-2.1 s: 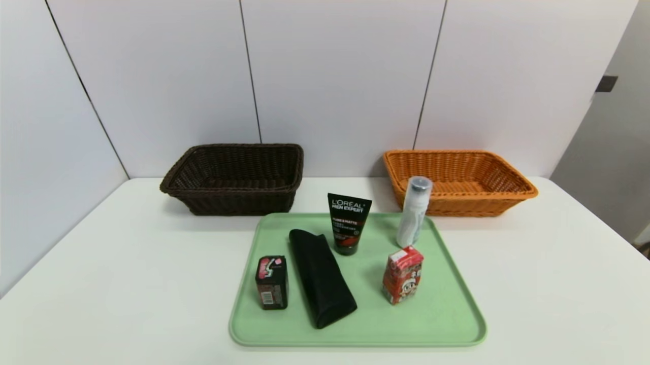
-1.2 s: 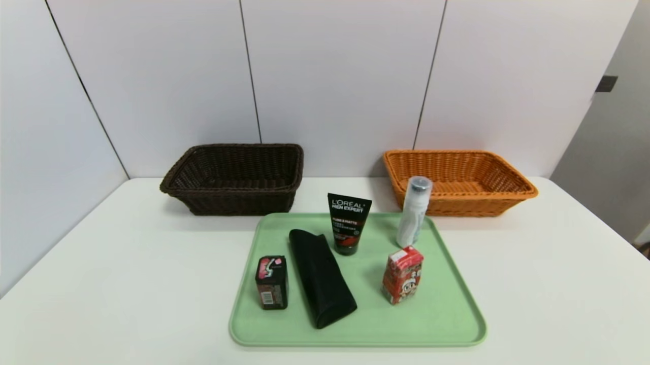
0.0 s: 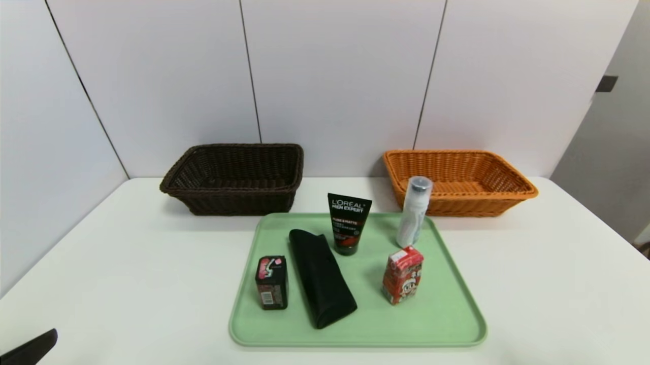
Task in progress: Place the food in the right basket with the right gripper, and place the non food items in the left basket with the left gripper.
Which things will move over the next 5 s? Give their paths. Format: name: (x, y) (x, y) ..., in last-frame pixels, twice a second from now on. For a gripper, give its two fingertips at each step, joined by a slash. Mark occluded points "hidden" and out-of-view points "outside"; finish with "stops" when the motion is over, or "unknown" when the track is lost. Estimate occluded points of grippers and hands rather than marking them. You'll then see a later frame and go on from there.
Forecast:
robot's left gripper: outside/(54, 336) (14, 278)/(83, 282) (22, 276)/(90, 279) (26, 273)/(94, 276) (27, 275)/(96, 278) (31, 276)/(98, 279) (31, 284)/(99, 287) (33, 287)/(102, 289) (38, 293)/(105, 295) (38, 296)/(105, 298) (31, 298)/(101, 300)
robot's right gripper: outside (626, 212)/outside (535, 206)/(587, 193) (449, 194)/(493, 173) (361, 204)/(406, 175) (320, 229)/(361, 189) (288, 253)/(325, 204) (281, 276)/(309, 220) (274, 302)/(298, 239) (268, 315)/(289, 249) (266, 320)/(285, 253)

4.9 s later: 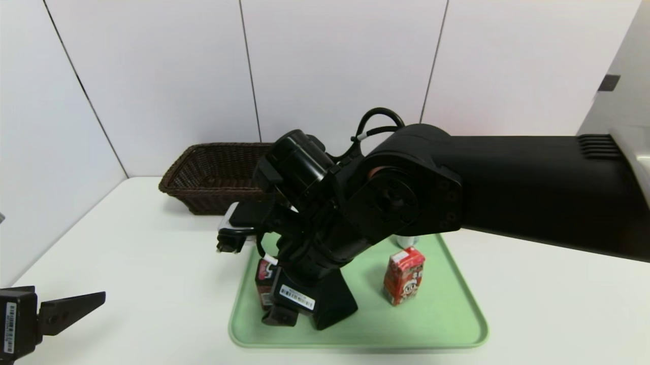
robot's right gripper: (266, 320)/(286, 253) (263, 316)/(282, 250) (266, 313)/(286, 249) (268, 316)/(287, 253) (259, 304)/(279, 245) (265, 306)/(285, 246) (258, 306)/(283, 248) (251, 300)/(278, 245) stops

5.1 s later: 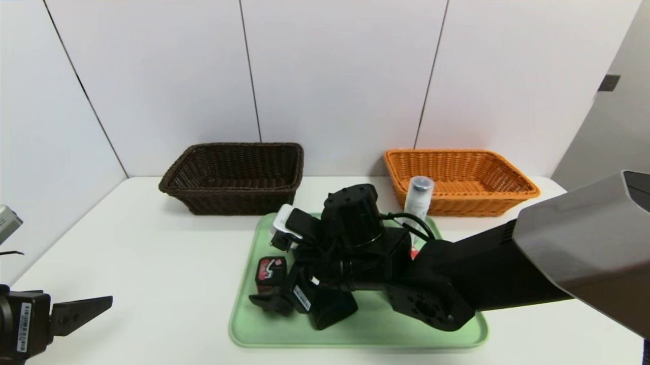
small black and pink box: (271, 282) (272, 274) (272, 261) (283, 218) (329, 155) (397, 125) (449, 129) (448, 151) (438, 164) (435, 172) (435, 174)
robot's right gripper: (254, 297)/(281, 247) (260, 280)/(273, 258) (258, 273)/(271, 250) (256, 231)/(274, 210) (311, 147)/(332, 135) (387, 107)/(407, 102) (439, 122)/(458, 120) (440, 144)/(457, 143) (429, 158)/(445, 157) (423, 162)/(442, 161) (421, 161)/(450, 159)

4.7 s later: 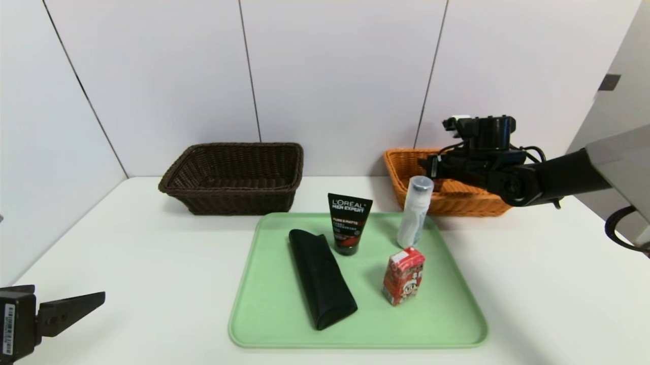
robot's left gripper: (32, 297)/(101, 300) (29, 296)/(99, 298) (31, 282)/(101, 283) (39, 262)/(107, 262) (94, 234)/(153, 244) (167, 226)/(221, 241) (225, 210)/(281, 223) (260, 222)/(318, 234) (269, 241)/(326, 247) (283, 255)/(339, 258) (287, 264)/(341, 266)
robot's right gripper: (421, 162)/(444, 161) (424, 153)/(457, 152) (455, 127)/(498, 129) (517, 143)/(574, 146) (551, 185)/(611, 181) (538, 222)/(593, 207) (514, 231)/(567, 215) (491, 231)/(542, 216) (487, 238)/(538, 224) (487, 245)/(538, 229) (487, 250)/(538, 234)

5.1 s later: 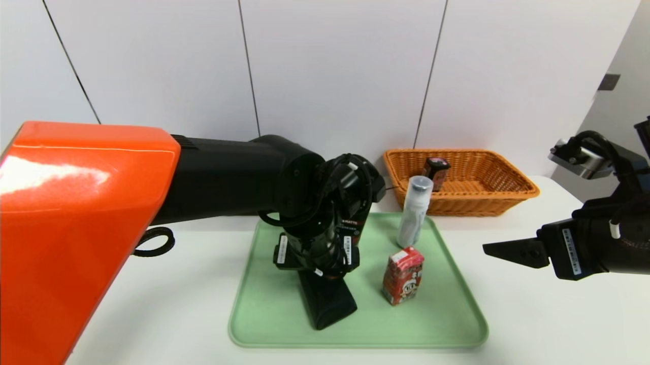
black glasses case: (322, 278) (322, 278) (322, 278) (324, 278) (320, 274) (311, 269) (284, 247) (249, 208) (203, 155) (198, 135) (207, 128)
robot's left gripper: (289, 264)/(342, 267) (291, 266)/(344, 269) (291, 267)/(343, 271) (291, 270)/(343, 274) (302, 270)/(325, 272) (299, 268)/(318, 270) (276, 250)/(292, 250) (244, 214)/(261, 214) (200, 163)/(215, 167) (198, 137)/(207, 145) (207, 130)/(212, 141)
robot's right gripper: (487, 250)/(538, 234) (487, 253)/(538, 238) (487, 254)/(538, 238) (489, 256)/(539, 240) (490, 255)/(541, 240) (492, 256)/(544, 241) (495, 253)/(546, 238) (497, 250)/(549, 235) (501, 241)/(553, 226) (510, 236)/(563, 222) (516, 237)/(570, 223)

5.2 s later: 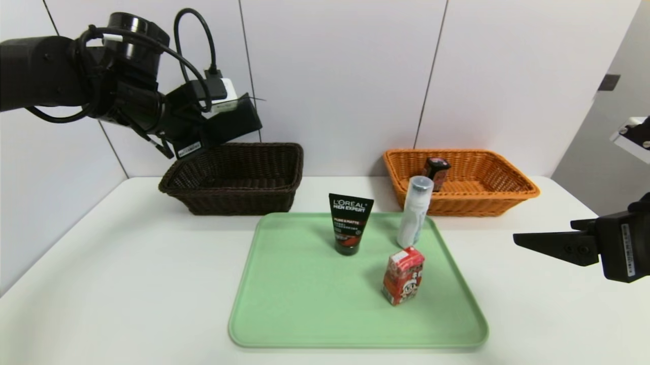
black glasses case: (211, 125) (220, 141) (224, 156) (233, 175) (236, 184) (236, 187) (236, 187) hidden hidden (236, 187) (236, 187)
robot's left gripper: (213, 134)/(217, 145) (226, 148)/(229, 157) (228, 161)/(231, 170) (227, 154)/(234, 177) (212, 132)/(230, 161) (195, 128)/(231, 152) (243, 164)/(281, 203) (285, 232)/(330, 288) (313, 246)/(359, 296) (329, 236)/(376, 272) (320, 234)/(364, 264)
robot's right gripper: (517, 239)/(571, 224) (521, 243)/(575, 228) (521, 243)/(575, 229) (524, 243)/(578, 230) (533, 240)/(587, 227) (538, 238)/(593, 225) (538, 240)/(592, 227) (537, 246)/(591, 233) (534, 257)/(588, 244) stops

